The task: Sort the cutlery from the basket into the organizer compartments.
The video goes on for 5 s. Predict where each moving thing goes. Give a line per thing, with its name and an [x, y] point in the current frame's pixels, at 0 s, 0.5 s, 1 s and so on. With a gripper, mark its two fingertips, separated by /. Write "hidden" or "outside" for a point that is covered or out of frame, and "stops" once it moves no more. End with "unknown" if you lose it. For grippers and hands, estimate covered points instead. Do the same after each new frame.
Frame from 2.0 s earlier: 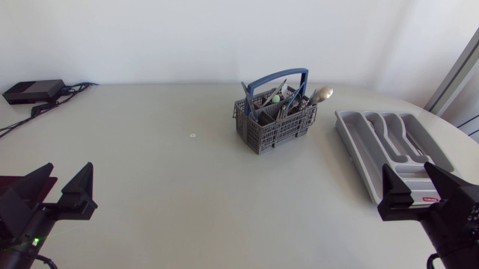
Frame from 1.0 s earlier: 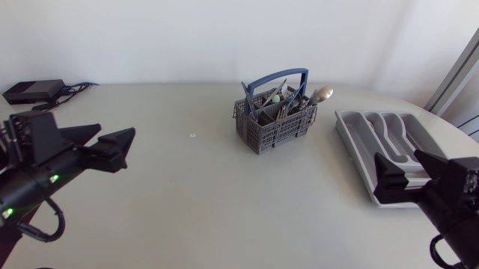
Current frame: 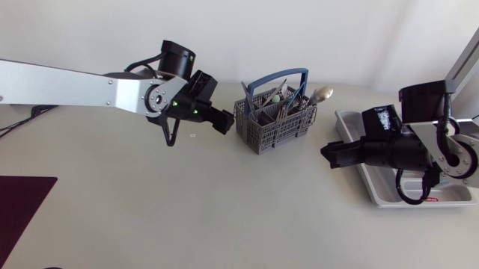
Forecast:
gray cutlery basket with blue handle: [275, 117] [275, 117] [275, 117] [266, 123] [231, 144] [222, 160] [222, 160] [223, 159] [229, 156] [231, 155] [231, 153]
metal fork: [275, 124] [275, 124] [276, 124] [266, 131] [221, 159] [210, 179] [210, 179] [210, 178] [206, 177] [200, 173] [198, 171]
blue straw: [293, 102] [293, 102] [292, 102] [282, 107] [242, 130] [235, 145] [235, 145] [237, 145] [243, 145] stops
large metal spoon: [309, 106] [309, 106] [309, 106] [301, 111] [265, 131] [260, 149] [260, 149] [259, 146] [262, 150] [261, 158] [261, 155]
robot's left gripper: [212, 114]/[234, 127] [233, 110]/[249, 119] [247, 107]/[256, 113] [244, 115]/[247, 117] [187, 148]/[190, 151] [170, 153]/[183, 172] [145, 165]/[153, 176] [172, 169]/[172, 170] [189, 148]/[189, 148] [196, 141]/[196, 141] [194, 137]/[194, 137]
robot's right gripper: [319, 152]/[349, 147] [313, 150]/[340, 144] [311, 151]/[338, 145] [311, 149]/[338, 143] [306, 142]/[334, 134] [294, 147]/[322, 137] [289, 139]/[301, 136] [275, 142]/[276, 142] [277, 156]/[278, 156] [278, 163]/[278, 163] [276, 153]/[277, 153]

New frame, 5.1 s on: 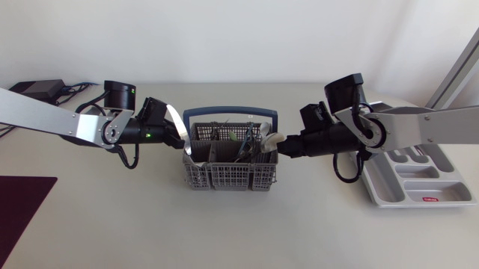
metal fork: [198, 171] [198, 171] [198, 171] [198, 171] [198, 167] [202, 159] [208, 147] [210, 135] [224, 143] [238, 150] [252, 159]
blue straw: [244, 145] [244, 145] [244, 145] [244, 145] [241, 142] [237, 138] [237, 138] [237, 138] hidden hidden hidden
large metal spoon: [261, 154] [259, 161] [259, 161] [259, 161] [256, 159] [250, 156] stops
robot's left gripper: [193, 136]/[193, 136] [161, 131]/[167, 139] [169, 149]/[175, 170] [188, 156]/[191, 178] [200, 159]/[201, 166] [203, 159]/[203, 159] [219, 135]/[219, 135] [220, 119]/[220, 119] [211, 78]/[211, 78] [214, 125]/[214, 125] [253, 157]/[253, 157]
robot's right gripper: [277, 152]/[279, 151] [290, 156]/[309, 151] [283, 182]/[309, 156] [269, 202]/[291, 170] [265, 199]/[286, 168] [265, 202]/[286, 171] [267, 206]/[288, 174] [266, 208]/[287, 176] [264, 207]/[285, 172] [266, 180]/[292, 141] [262, 190]/[283, 148]

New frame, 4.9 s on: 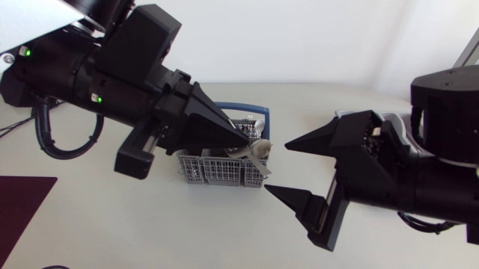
metal fork: [249, 156] [261, 171] [282, 176] [314, 167] [356, 150] [398, 135] [411, 126] [413, 129] [410, 137] stops
robot's left gripper: [247, 152]/[247, 152] [268, 176]/[268, 176] [268, 178]/[268, 178] [257, 94]/[262, 105] [218, 108]/[237, 138] [221, 122]/[240, 153] [220, 128]/[238, 160] [222, 133]/[239, 166] [220, 132]/[237, 165] [220, 128]/[239, 161] [228, 129]/[244, 156]
robot's right gripper: [263, 191]/[286, 147] [258, 184]/[269, 157] [257, 186]/[259, 182] [265, 198]/[265, 197] [347, 159]/[347, 159] [393, 139]/[393, 139] [407, 128]/[407, 128] [411, 125]/[411, 125] [401, 132]/[402, 132] [391, 137]/[407, 136] [390, 123]/[419, 119]

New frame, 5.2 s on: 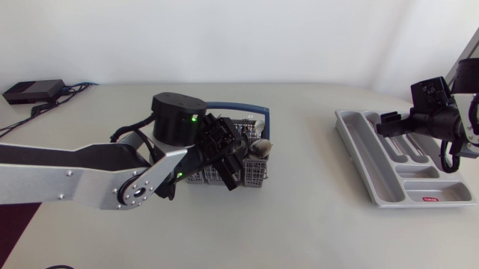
blue straw: hidden hidden hidden hidden [250, 99] [267, 119] [267, 119] [288, 123] [338, 129] [368, 136] [366, 146]
robot's left gripper: [232, 134]/[244, 154] [238, 131]/[243, 138] [240, 134]/[240, 135] [230, 99]/[230, 99] [259, 86]/[259, 87] [272, 98]/[273, 98] [273, 99]/[273, 99] [252, 69]/[270, 73] [202, 39]/[230, 43] [204, 108]/[227, 134] [212, 142]/[228, 178]
robot's right gripper: [380, 121]/[410, 115] [363, 130]/[393, 121] [347, 136]/[376, 124] [314, 145]/[342, 123] [289, 144]/[309, 113] [262, 150]/[275, 130] [260, 145]/[262, 141] [265, 150]/[266, 150] [324, 144]/[324, 144] [370, 151]/[370, 151] [365, 158]/[366, 158]

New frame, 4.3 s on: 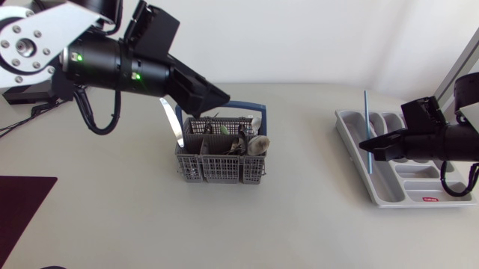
blue straw: [368, 132] [367, 142] [365, 152] [367, 157] stops
large metal spoon: [248, 152] [248, 152] [248, 152] [248, 152] [248, 152] [248, 152] [247, 151] [246, 149] [242, 136] [236, 120] [249, 99]
robot's left gripper: [205, 88]/[231, 108] [204, 126]/[224, 158] [227, 146]/[243, 183] [239, 151]/[252, 182] [238, 143]/[247, 161] [243, 149]/[248, 158] [246, 153]/[247, 157] [247, 154]/[248, 155] [246, 132]/[246, 132] [238, 116]/[238, 116] [252, 100]/[252, 100]
robot's right gripper: [359, 147]/[359, 146] [368, 153]/[368, 153] [365, 157]/[365, 157] [360, 151]/[381, 150] [349, 148]/[373, 144] [344, 147]/[368, 142] [341, 148]/[366, 143] [339, 149]/[364, 143] [338, 146]/[363, 139] [331, 145]/[357, 134] [295, 127]/[322, 110]

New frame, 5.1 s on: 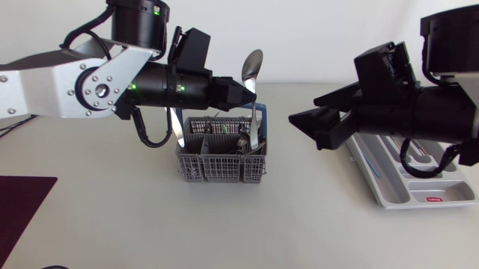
large metal spoon: [253, 99] [260, 99] [268, 100] [270, 100] [270, 105] [316, 113] [373, 122] [385, 126] [387, 129] [388, 133] [388, 137]
robot's left gripper: [256, 103]/[256, 103] [271, 99]/[271, 99] [273, 104]/[273, 104] [274, 105]/[274, 105] [268, 101]/[283, 98] [252, 88]/[278, 90] [235, 113]/[257, 134] [238, 125]/[257, 154] [230, 137]/[246, 167] [231, 146]/[246, 178] [241, 147]/[257, 180]
robot's right gripper: [287, 121]/[314, 104] [260, 114]/[285, 99] [261, 110]/[273, 103] [264, 108]/[266, 107] [262, 113]/[263, 112] [288, 114]/[290, 113] [370, 121]/[371, 121] [397, 122]/[398, 121] [386, 133]/[387, 133] [380, 142]/[382, 142] [379, 139]/[395, 138]

